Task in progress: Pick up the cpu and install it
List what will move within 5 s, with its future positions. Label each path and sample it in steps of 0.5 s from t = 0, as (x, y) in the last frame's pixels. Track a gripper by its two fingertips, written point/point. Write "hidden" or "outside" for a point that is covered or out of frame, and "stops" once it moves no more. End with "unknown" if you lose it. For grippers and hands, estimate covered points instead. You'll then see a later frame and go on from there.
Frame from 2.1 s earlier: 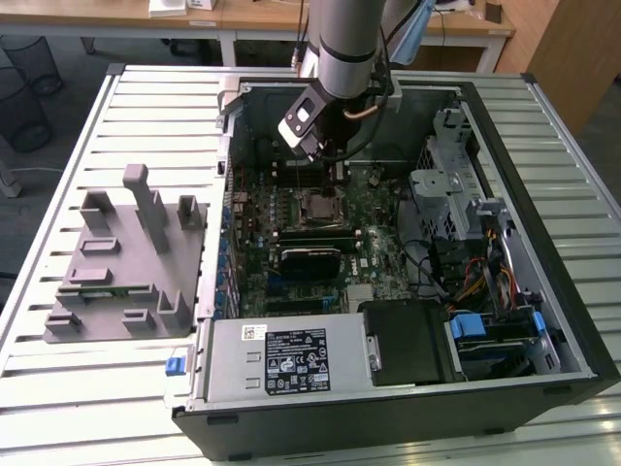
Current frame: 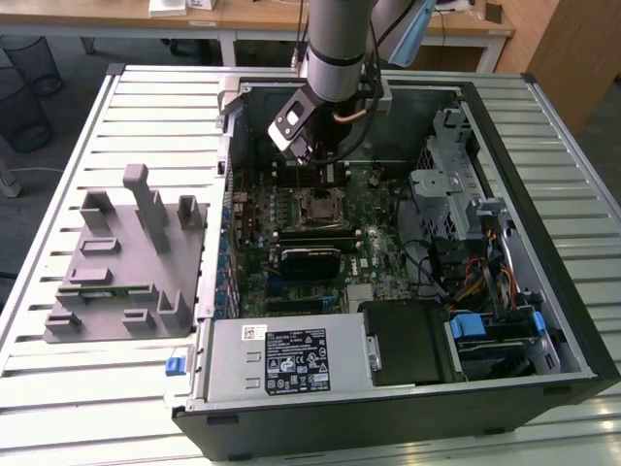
black robot gripper: (320, 193)/(320, 197) (318, 194)/(318, 198) (316, 195)/(316, 198) (313, 195)/(313, 199) (312, 197)/(312, 201) (310, 199)/(310, 203) stops

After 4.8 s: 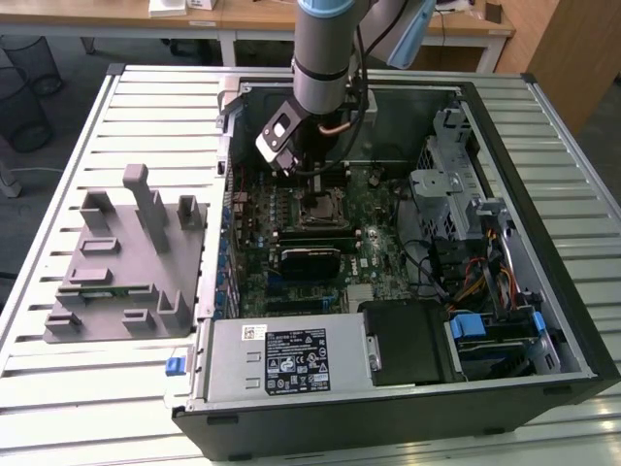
black robot gripper: (310, 204)/(310, 208) (312, 204)/(312, 208) (314, 204)/(314, 208) (315, 202)/(315, 206) (315, 200)/(315, 204) (315, 199)/(315, 203) (315, 197)/(315, 201) (315, 196)/(315, 200) (315, 194)/(315, 198) stops

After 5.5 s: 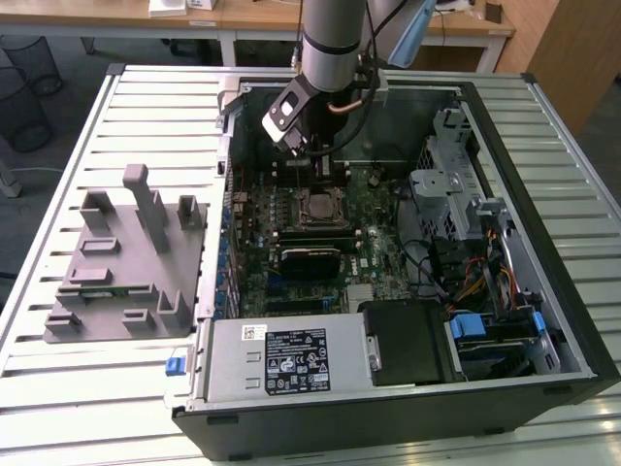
black robot gripper: (316, 188)/(316, 192) (316, 187)/(316, 191) (316, 186)/(316, 190) (316, 184)/(316, 188) (317, 179)/(317, 183) (317, 173)/(317, 177) (317, 168)/(317, 172) (318, 165)/(318, 169) stops

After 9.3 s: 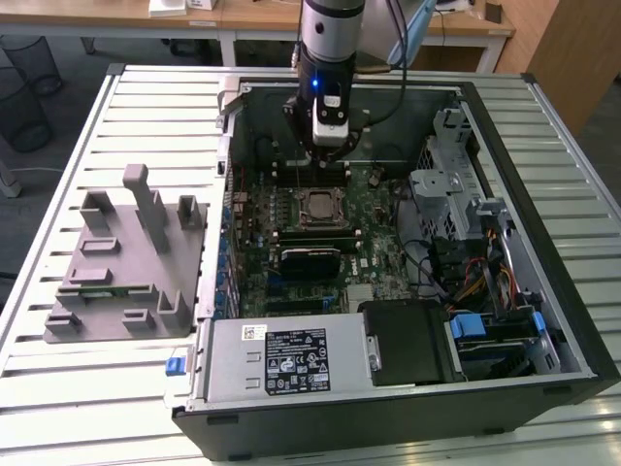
black robot gripper: (315, 169)/(319, 171) (315, 170)/(319, 171) (314, 171)/(318, 172) (314, 173)/(318, 174) (314, 174)/(318, 175) (314, 174)/(318, 175) (313, 175)/(317, 175) (310, 176)/(314, 176) (308, 176)/(312, 176) stops

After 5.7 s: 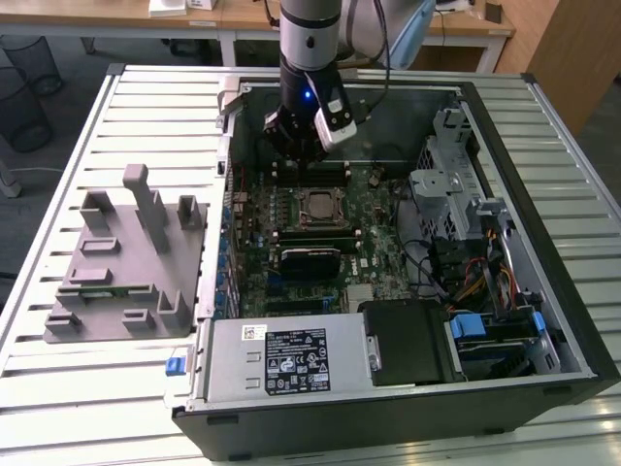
thin metal socket lever: (298, 174) (298, 174) (298, 174) (298, 174) (298, 174) (298, 174) (298, 174) (307, 177) (316, 180) stops
black robot gripper: (300, 177)/(304, 177) (297, 176)/(301, 176) (294, 175)/(298, 175) (291, 173)/(295, 173) (289, 171)/(293, 171) (288, 169)/(292, 169) (287, 167)/(291, 167) (294, 167)/(298, 167) (301, 167)/(305, 167) stops

